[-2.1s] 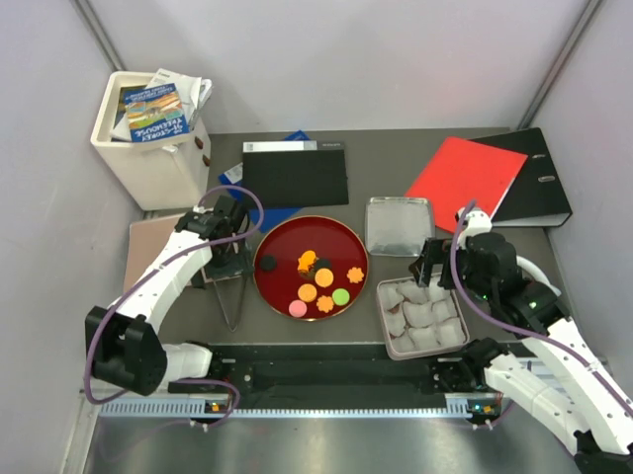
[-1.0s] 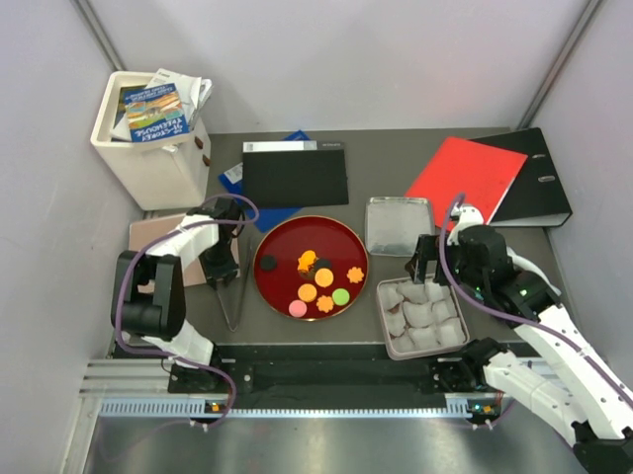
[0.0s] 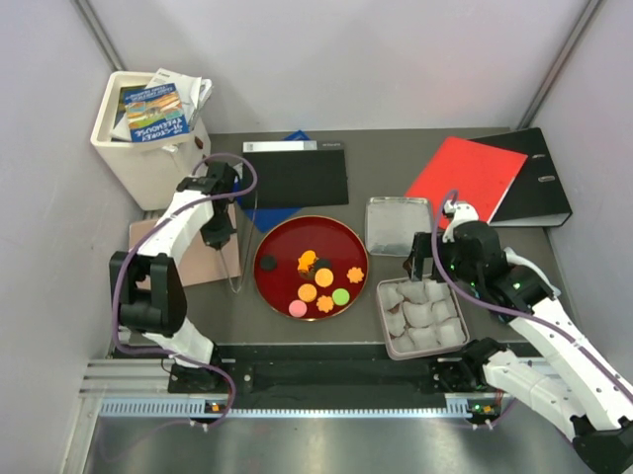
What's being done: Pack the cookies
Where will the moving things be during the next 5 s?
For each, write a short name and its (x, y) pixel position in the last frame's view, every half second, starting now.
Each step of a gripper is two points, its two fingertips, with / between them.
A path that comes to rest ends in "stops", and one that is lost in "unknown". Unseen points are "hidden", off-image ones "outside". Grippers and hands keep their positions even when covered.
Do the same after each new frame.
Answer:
metal tongs: (236, 244) (239, 235) (233, 225) (233, 226) (233, 226) (228, 225) stops
robot's left gripper: (217, 249)/(218, 249) (221, 240)/(221, 240) (203, 238)/(232, 228) (223, 238)/(251, 223) (224, 245)/(252, 230) (214, 251)/(241, 236) (212, 249)/(240, 236) (208, 234)/(238, 224) (215, 236)/(243, 229) (217, 236)/(242, 234) (221, 237)/(234, 236)

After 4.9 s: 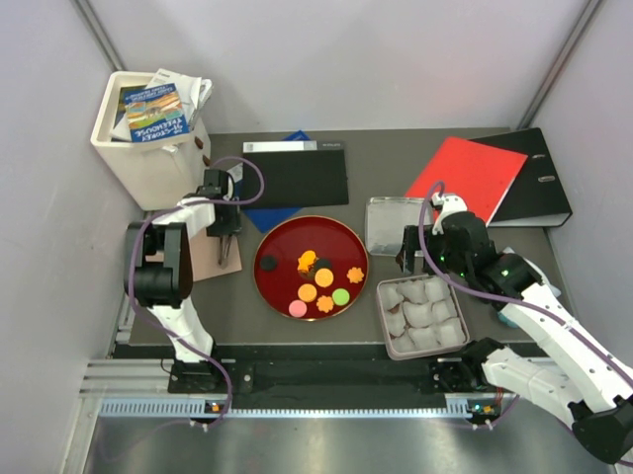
metal tongs: (226, 224) (223, 214) (277, 217) (290, 233) (305, 268) (309, 289) (309, 299) (310, 301) (323, 291) (348, 295) (359, 304)
round orange cookie: (323, 277) (323, 277) (323, 277) (323, 277) (323, 277) hidden hidden hidden hidden hidden (394, 291)
robot's left gripper: (221, 236)/(235, 235) (218, 225)/(231, 223) (267, 227)/(284, 228) (277, 239)/(298, 242) (296, 271)/(317, 278) (298, 298)/(320, 304) (292, 304)/(314, 309) (297, 307)/(313, 311) (307, 292)/(320, 296) (338, 292)/(349, 299) (351, 300)/(362, 309)
robot's right gripper: (398, 257)/(431, 253) (397, 257)/(430, 253) (395, 257)/(428, 253) (393, 256)/(426, 252) (393, 256)/(426, 252) (392, 256)/(424, 251) (392, 256)/(424, 251) (392, 256)/(424, 251) (395, 253)/(429, 249) (428, 215)/(466, 221) (436, 219)/(476, 226)

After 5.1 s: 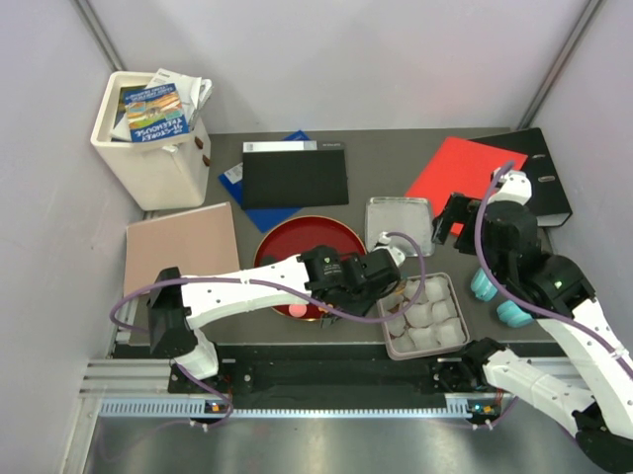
metal tongs: (360, 306) (360, 306) (351, 301) (331, 289) (301, 274) (302, 274) (312, 285) (306, 294) stops
robot's left gripper: (352, 301)/(362, 311) (350, 302)/(361, 311) (345, 295)/(362, 310) (305, 275)/(327, 285) (274, 271)/(297, 276) (279, 274)/(302, 280) (296, 281)/(318, 291) (294, 292)/(314, 301) (297, 297)/(319, 305) stops
robot's right gripper: (436, 219)/(475, 226) (434, 220)/(473, 226) (432, 221)/(471, 228) (431, 222)/(469, 228) (426, 227)/(464, 232) (424, 226)/(462, 231) stops

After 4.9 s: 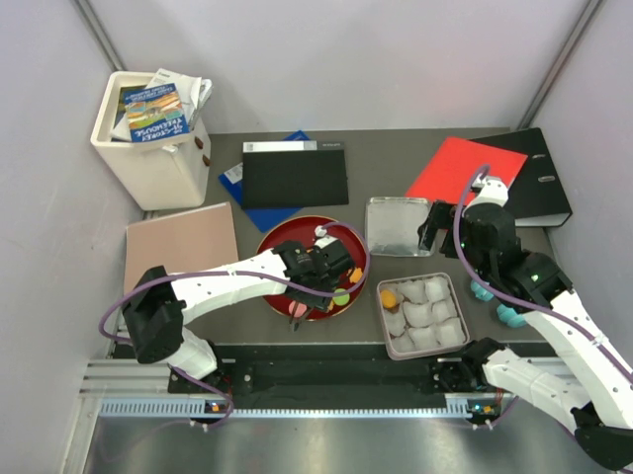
metal tongs: (311, 295) (309, 299) (313, 293) (320, 288) (329, 281) (345, 286) (365, 292) (377, 298) (380, 299) (373, 300) (366, 300)
black sandwich cookie: hidden hidden hidden hidden hidden hidden (408, 273) (418, 283) (418, 285) (413, 287) (408, 288)
robot's left gripper: (297, 298)/(319, 306) (297, 300)/(315, 308) (297, 291)/(317, 301) (303, 298)/(315, 304) (309, 280)/(320, 287) (333, 285)/(343, 294) (355, 292)/(364, 302) (371, 297)/(379, 307) (371, 293)/(379, 304) (367, 287)/(381, 305) (333, 274)/(344, 282)
robot's right gripper: (421, 228)/(458, 233) (422, 228)/(459, 233) (423, 230)/(460, 235) (423, 230)/(460, 235) (423, 230)/(461, 235) (438, 214)/(478, 223) (457, 214)/(495, 230) (454, 214)/(491, 231) (451, 215)/(488, 231) (450, 215)/(487, 231) (446, 215)/(482, 230)

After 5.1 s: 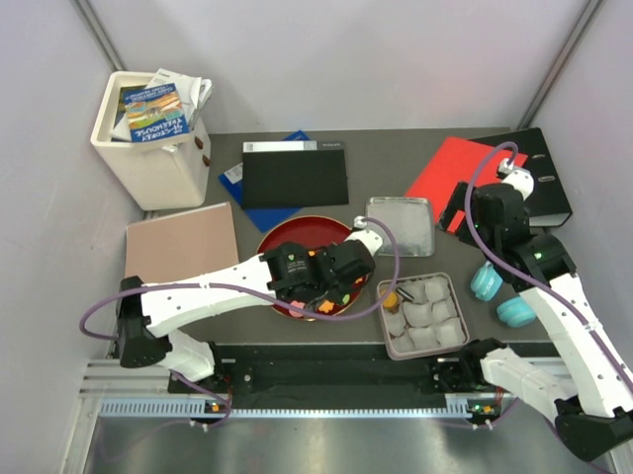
metal tongs: (364, 300) (365, 306) (368, 307) (377, 303) (364, 293) (326, 277) (302, 272) (292, 290) stops
robot's left gripper: (336, 282)/(342, 287) (351, 313)/(355, 317) (362, 311)/(365, 316) (371, 302)/(375, 307) (383, 287)/(386, 292) (305, 266)/(320, 274) (278, 265)/(302, 272) (276, 269)/(301, 278) (261, 292)/(295, 298) (274, 285)/(307, 292) (271, 287)/(301, 293)
robot's right gripper: (443, 214)/(480, 229) (442, 216)/(478, 230) (440, 217)/(476, 231) (440, 219)/(476, 233) (440, 219)/(476, 233) (436, 219)/(472, 232) (434, 220)/(470, 233) (433, 221)/(469, 233) (431, 225)/(467, 237) stops

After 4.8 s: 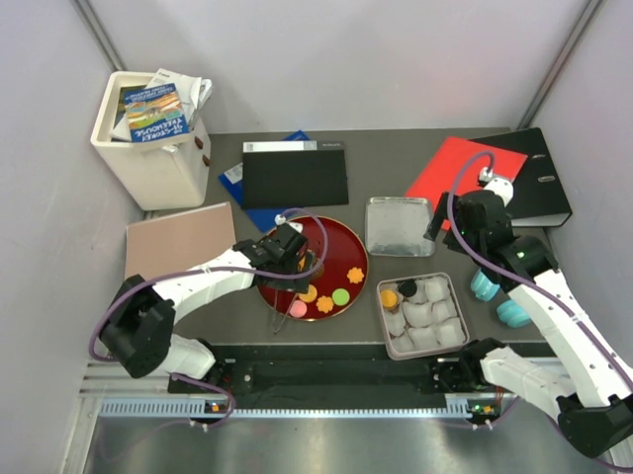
metal tongs: (291, 292) (288, 290) (286, 286) (285, 278) (284, 272) (285, 277) (319, 265) (349, 279) (367, 298) (373, 302) (376, 301)
orange fish-shaped cookie: (304, 261) (302, 260) (301, 260) (300, 260) (300, 259) (300, 258) (349, 243) (390, 262) (412, 290) (420, 303) (425, 311)
robot's left gripper: (270, 283)/(303, 289) (276, 290)/(301, 296) (279, 272)/(294, 275) (271, 264)/(289, 268) (271, 278)/(289, 282) (276, 283)/(288, 286) (304, 260)/(315, 265) (352, 286)/(361, 295) (367, 301)/(373, 310) (371, 307)/(378, 317) (376, 304)/(383, 317)
robot's right gripper: (431, 225)/(467, 237) (429, 226)/(466, 237) (429, 226)/(465, 237) (427, 226)/(463, 237) (427, 225)/(463, 236) (427, 224)/(463, 235) (428, 221)/(464, 232) (446, 218)/(479, 237) (450, 235)/(478, 259) stops

